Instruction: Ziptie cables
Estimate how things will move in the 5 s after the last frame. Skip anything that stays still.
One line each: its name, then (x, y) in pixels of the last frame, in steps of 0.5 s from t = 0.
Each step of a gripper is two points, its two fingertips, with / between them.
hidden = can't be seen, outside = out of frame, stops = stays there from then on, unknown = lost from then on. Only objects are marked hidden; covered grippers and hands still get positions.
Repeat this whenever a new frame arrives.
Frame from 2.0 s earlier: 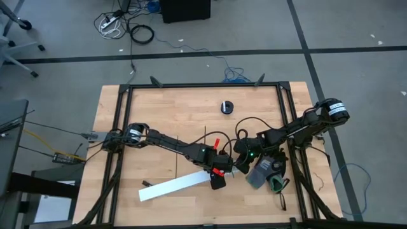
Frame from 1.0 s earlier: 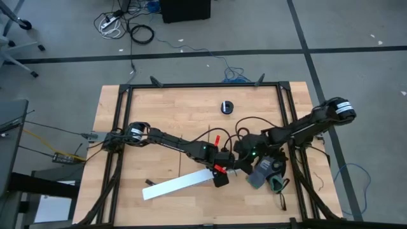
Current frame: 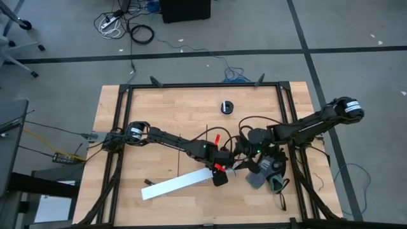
robot's right gripper: (234, 169)/(230, 159) (232, 171)/(226, 159) (240, 166)/(238, 155) (249, 165)/(249, 163) (239, 172)/(239, 172) (237, 172)/(237, 172) (236, 171)/(236, 171) (239, 169)/(239, 169) (246, 165)/(246, 165) (239, 163)/(239, 163) (236, 161)/(236, 161)

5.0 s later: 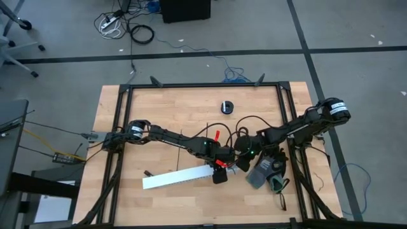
white slotted cable duct: (191, 175) (192, 177) (194, 177) (194, 176) (194, 176) (193, 174) (192, 174) (193, 171) (194, 168) stops
bundle of cables: (193, 174) (194, 176) (196, 176) (196, 175) (196, 175) (195, 173) (194, 172) (195, 170) (196, 167) stops
black zip tie: (179, 153) (179, 156) (181, 157) (182, 155) (182, 155) (182, 154) (181, 153) (182, 151) (183, 148) stops
robot's right gripper: (236, 161)/(236, 161) (236, 162)/(236, 162) (236, 164)/(236, 164) (242, 166)/(242, 166) (238, 165)/(237, 162) (236, 171)/(233, 160) (232, 170)/(229, 156) (233, 167)/(232, 153) (243, 165)/(244, 152) (246, 160)/(246, 159) (242, 159)/(242, 159)

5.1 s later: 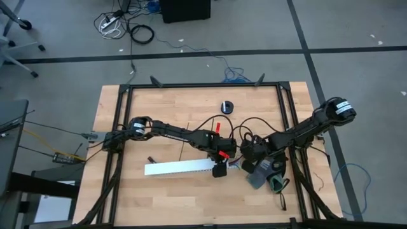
white slotted cable duct: (193, 166) (191, 169) (193, 167) (193, 165) (193, 165) (193, 165) (194, 168) (201, 180) (208, 184) stops
bundle of cables: (196, 165) (195, 167) (196, 166) (197, 164) (197, 163) (197, 163) (198, 166) (201, 177) (207, 180) stops
black zip tie: (183, 146) (178, 146) (178, 145) (179, 143) (180, 142) (180, 142) (179, 148) (174, 174) (182, 183) stops
black zip tie: (210, 141) (205, 145) (205, 143) (207, 142) (207, 141) (207, 141) (204, 143) (192, 153) stops
robot's left gripper: (224, 159)/(224, 168) (224, 161)/(224, 170) (223, 160)/(224, 169) (222, 156)/(223, 170) (214, 148)/(215, 161) (187, 142)/(187, 155) (185, 143)/(185, 156) (201, 157)/(201, 170) (203, 143)/(205, 155) (190, 168)/(190, 178) (193, 188)/(194, 195)
robot's right gripper: (243, 157)/(243, 157) (234, 159)/(234, 159) (247, 156)/(247, 156) (253, 157)/(253, 157) (257, 164)/(257, 164) (256, 181)/(256, 181) (239, 177)/(239, 177) (229, 149)/(229, 149) (229, 141)/(229, 141) (230, 153)/(230, 153) (230, 158)/(230, 158)

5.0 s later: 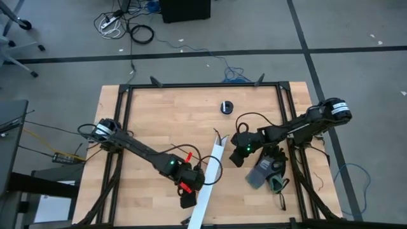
white slotted cable duct: (208, 184) (209, 177) (215, 163) (222, 158) (222, 158) (220, 161) (222, 157) (222, 156) (222, 156) (222, 155) (223, 151)
bundle of cables: (207, 180) (208, 173) (214, 159) (220, 155) (220, 155) (218, 160) (219, 157) (219, 156) (219, 156) (220, 155) (220, 152)
black zip tie: (182, 183) (185, 175) (194, 160) (200, 156) (200, 156) (204, 173) (213, 179) (214, 180) (214, 180) (215, 180) (226, 176)
black zip tie: (192, 155) (191, 151) (194, 141) (199, 137) (199, 137) (192, 149) (191, 159) (191, 162) (191, 162) (191, 162) (198, 167)
robot's left gripper: (193, 188)/(194, 195) (202, 187)/(204, 193) (211, 166)/(213, 172) (203, 167)/(205, 174) (205, 175)/(207, 181) (222, 173)/(225, 178) (197, 159)/(199, 163) (192, 123)/(192, 126) (197, 132)/(196, 134) (199, 137)/(199, 139) (197, 141)/(197, 143)
robot's right gripper: (230, 158)/(230, 158) (224, 150)/(224, 150) (223, 133)/(223, 133) (240, 135)/(240, 135) (233, 132)/(233, 132) (218, 134)/(218, 134) (237, 139)/(237, 139) (221, 165)/(221, 165) (223, 175)/(223, 175) (233, 179)/(233, 179) (245, 167)/(245, 167)

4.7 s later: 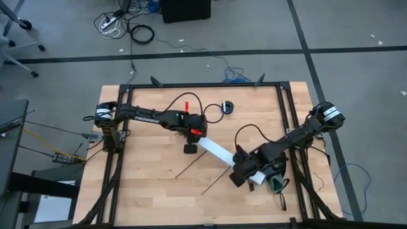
black zip tie: (218, 179) (231, 174) (234, 169) stops
black zip tie: (193, 163) (202, 170) (205, 174) stops
grey and black work gloves: (271, 167) (273, 160) (272, 153) stops
robot's left gripper: (198, 138)/(198, 140) (197, 146)/(197, 148) (196, 151)/(196, 154) (188, 131)/(188, 134) (198, 131)/(199, 133) (201, 129)/(202, 131) (183, 134)/(185, 142) (176, 142)/(180, 152) (176, 149)/(178, 160) (178, 150)/(179, 161) (181, 151)/(183, 162)
robot's right gripper: (241, 175)/(241, 175) (246, 162)/(246, 162) (239, 155)/(239, 155) (235, 154)/(235, 153) (233, 148)/(233, 148) (231, 146)/(231, 145) (222, 146)/(222, 136) (216, 154)/(215, 140) (209, 154)/(208, 142) stops

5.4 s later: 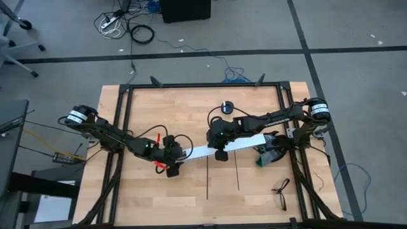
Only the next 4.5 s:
robot's right gripper: (208, 147)/(208, 146) (210, 148)/(210, 148) (212, 150)/(212, 150) (211, 154)/(211, 154) (207, 154)/(207, 154) (209, 153)/(209, 153) (205, 158)/(205, 158) stops

